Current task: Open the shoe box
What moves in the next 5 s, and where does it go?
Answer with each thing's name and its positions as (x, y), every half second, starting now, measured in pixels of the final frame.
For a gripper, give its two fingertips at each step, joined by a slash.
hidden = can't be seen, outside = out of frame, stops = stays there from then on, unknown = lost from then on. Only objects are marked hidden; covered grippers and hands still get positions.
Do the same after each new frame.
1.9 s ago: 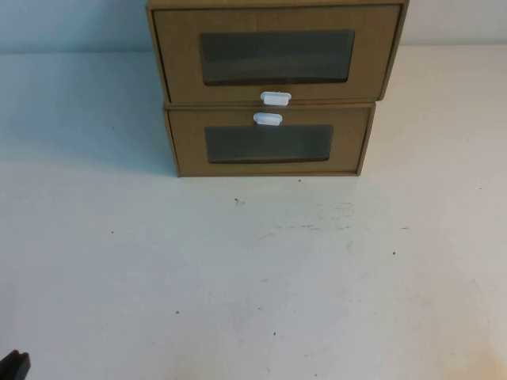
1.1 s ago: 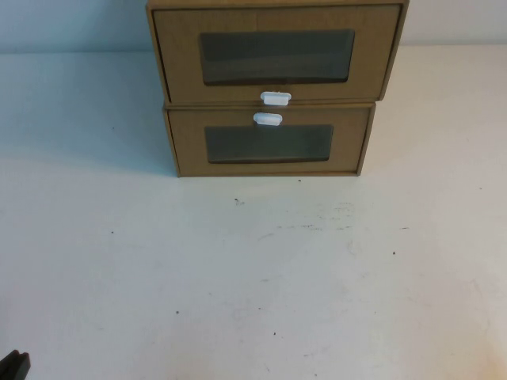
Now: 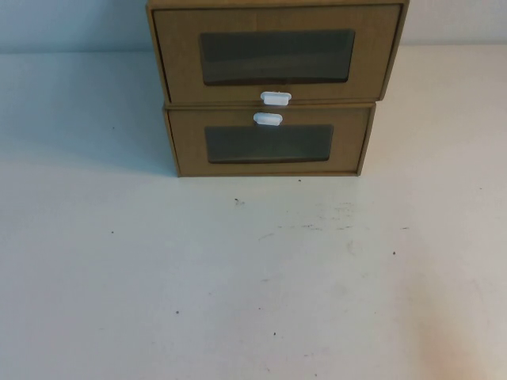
brown cardboard shoe box drawer: (277, 55) (277, 55) (277, 55) (277, 55) (277, 55) (278, 55) (280, 57) (280, 63) (280, 67) stops
right gripper: outside outside outside outside (474, 57)/(471, 122) (411, 74)/(408, 130) (307, 102)/(305, 143) (272, 127)/(266, 148) (278, 111)/(274, 135) (283, 101)/(280, 126) (277, 96)/(275, 116)

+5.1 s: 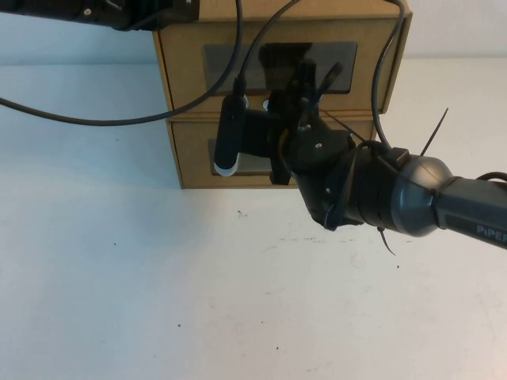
brown cardboard shoe box drawer: (280, 67) (280, 66) (280, 66) (281, 66) (283, 70) (286, 88) (289, 106) (287, 118) (285, 124) stops
left gripper: (198, 2)/(198, 17) (205, 1)/(205, 7) outside (253, 0)/(250, 2) (253, 0)/(250, 2) outside outside outside outside outside outside
right gripper: (275, 95)/(273, 114) (275, 95)/(274, 109) (276, 94)/(275, 108) (276, 95)/(275, 109) (277, 105)/(276, 119) (280, 146)/(278, 161) (282, 188)/(281, 202) (279, 214)/(277, 229) (276, 225)/(274, 240) (274, 229)/(272, 243) (274, 232)/(272, 249)

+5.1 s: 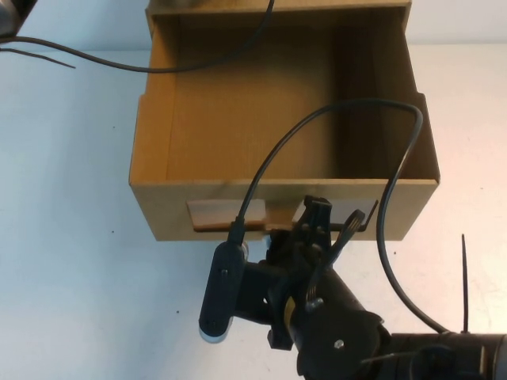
right gripper: (274, 233)/(272, 251) (258, 234)/(263, 249) (292, 157)/(284, 172) (456, 66)/(444, 80) (415, 129)/(407, 145) (407, 96)/(400, 109) (396, 96)/(388, 111) (394, 97)/(387, 111) (393, 97)/(386, 111) (391, 97)/(383, 112) (431, 50)/(424, 65)

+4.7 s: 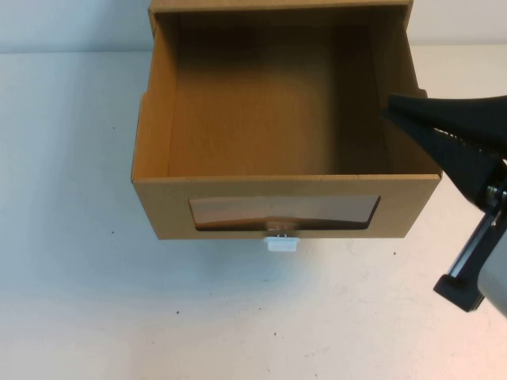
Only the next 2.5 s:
right gripper: (391, 97)/(383, 112) (459, 19)/(451, 34) outside outside outside outside

